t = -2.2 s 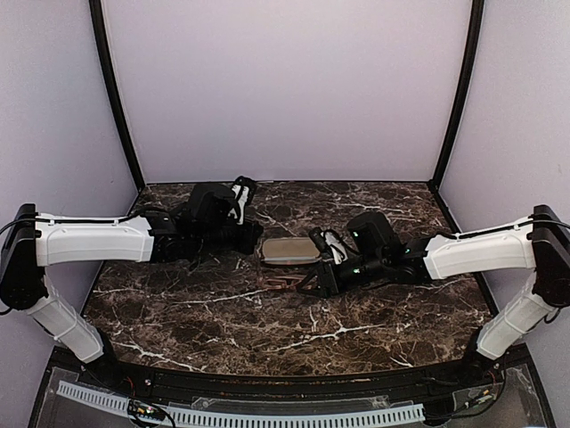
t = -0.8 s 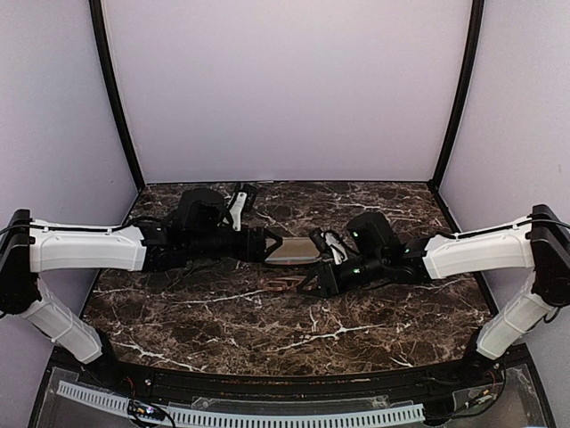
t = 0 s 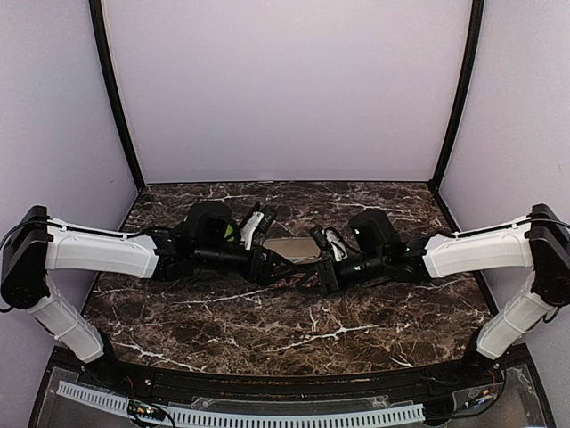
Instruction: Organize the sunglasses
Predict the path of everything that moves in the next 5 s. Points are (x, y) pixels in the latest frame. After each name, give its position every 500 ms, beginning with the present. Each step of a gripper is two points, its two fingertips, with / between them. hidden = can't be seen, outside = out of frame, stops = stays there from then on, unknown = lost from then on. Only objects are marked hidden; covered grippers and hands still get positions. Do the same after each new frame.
brown-tinted sunglasses: (286, 283) (286, 283) (286, 284) (284, 291) (278, 294) (278, 293) (277, 293) (277, 293) (277, 293) (276, 293) (267, 278)
robot's left gripper: (281, 262)/(296, 270) (282, 264)/(295, 278) (284, 272)/(294, 289) (265, 259)/(274, 290) (267, 269)/(273, 308) (281, 276)/(284, 306) (279, 276)/(283, 300) (279, 281)/(281, 296) (279, 284)/(280, 294) (274, 285)/(275, 295) (259, 274)/(262, 283)
robot's right gripper: (298, 286)/(307, 285) (297, 286)/(306, 285) (297, 288)/(306, 287) (298, 295)/(306, 295) (295, 295)/(302, 295) (293, 294)/(300, 295) (293, 295)/(299, 297) (293, 294)/(299, 296) (292, 294)/(300, 296) (297, 293)/(310, 295) (320, 258)/(337, 262)

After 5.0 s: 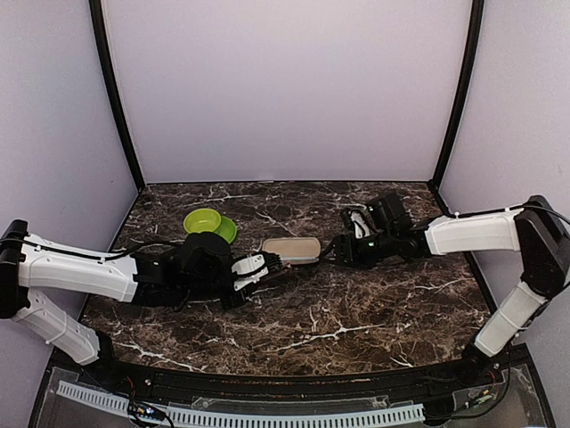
brown-tinted sunglasses: (267, 278) (266, 277) (270, 267) (283, 261) (289, 258) (292, 257) (293, 259) (294, 262) stops
robot's left gripper: (259, 274)/(262, 283) (256, 274)/(259, 282) (259, 266)/(263, 274) (276, 261)/(279, 268) (284, 256)/(286, 263) (286, 258)/(287, 263) (289, 260)/(289, 266) (291, 261)/(291, 266) (290, 263)/(290, 268) stops
robot's right gripper: (320, 258)/(337, 262) (315, 256)/(329, 260) (315, 262)/(327, 266) stops

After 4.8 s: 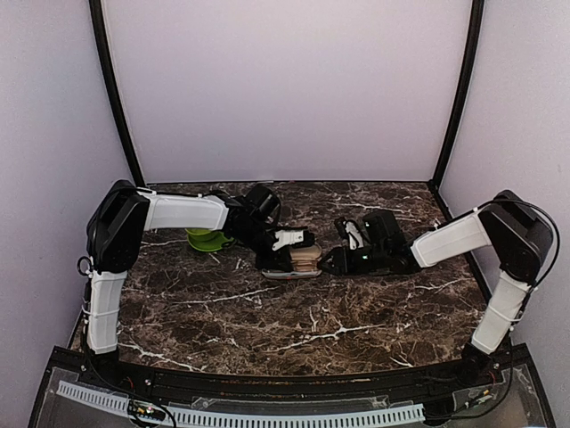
robot's left gripper: (291, 266)/(291, 271) (292, 267)/(291, 271) (290, 269)/(290, 274) (291, 270)/(291, 275) (294, 270)/(293, 279) (293, 269)/(293, 280) (293, 267)/(293, 280) (289, 263)/(291, 279) (286, 255)/(288, 273) (284, 251)/(287, 269) (278, 251)/(282, 270)
robot's right gripper: (318, 266)/(328, 266) (308, 269)/(320, 264) (306, 271)/(318, 264) (307, 276)/(319, 269) (307, 274)/(319, 268) (307, 274)/(319, 268) (305, 270)/(315, 266) (306, 270)/(315, 268) (307, 264)/(316, 264) (308, 264)/(318, 264) (310, 262)/(323, 261)

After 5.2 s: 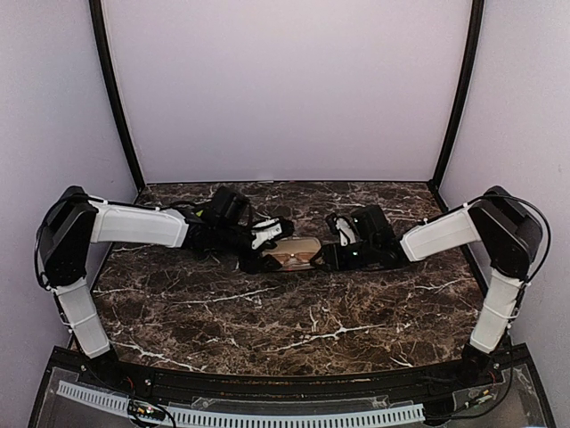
robot's left gripper: (275, 248)/(280, 267) (256, 243)/(268, 259) (252, 240)/(268, 249) (255, 248)/(270, 255) (259, 254)/(273, 261) (257, 257)/(273, 263) (264, 235)/(282, 245) (279, 227)/(288, 245) (282, 240)/(285, 255) (283, 242)/(285, 254) (281, 250)/(283, 260)
robot's right gripper: (311, 262)/(325, 261) (312, 255)/(328, 254) (311, 253)/(325, 254) (310, 260)/(322, 261) (310, 271)/(323, 271) stops

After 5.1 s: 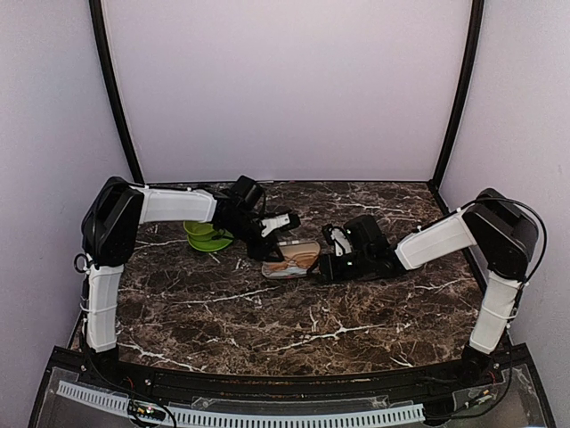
brown plaid glasses case: (290, 259) (290, 260) (290, 260) (290, 260) (290, 261) (290, 262) (291, 263) (291, 265) (293, 267) stops
robot's left gripper: (280, 251)/(282, 260) (281, 251)/(284, 262) (280, 251)/(283, 262) (281, 250)/(284, 262) (282, 250)/(286, 262) (285, 246)/(292, 260) (289, 247)/(297, 263) (290, 250)/(298, 267) (290, 253)/(298, 271) (293, 255)/(300, 275) (298, 266)/(305, 287)
robot's right gripper: (308, 273)/(321, 273) (309, 272)/(322, 272) (311, 267)/(322, 269) (316, 265)/(324, 267) stops

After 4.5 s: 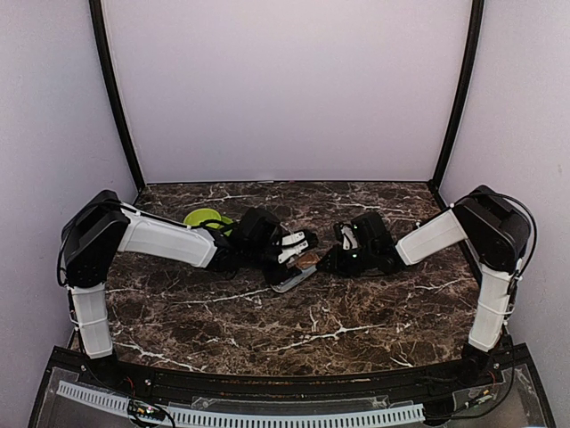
robot's left gripper: (293, 255)/(300, 275) (298, 266)/(305, 287) (303, 278)/(309, 299) (293, 268)/(303, 291) (274, 262)/(289, 284) (270, 269)/(284, 290) (267, 270)/(281, 289) (264, 266)/(277, 286) (258, 257)/(274, 279) (183, 223)/(218, 231) (148, 211)/(184, 210)
robot's right gripper: (317, 266)/(321, 268) (317, 266)/(321, 267) (317, 265)/(322, 267) (329, 261)/(338, 264) (321, 261)/(335, 265) (315, 265)/(324, 267) (312, 265)/(322, 267) (314, 261)/(326, 263) (323, 253)/(344, 255) (341, 221)/(374, 217) (361, 197)/(395, 195)

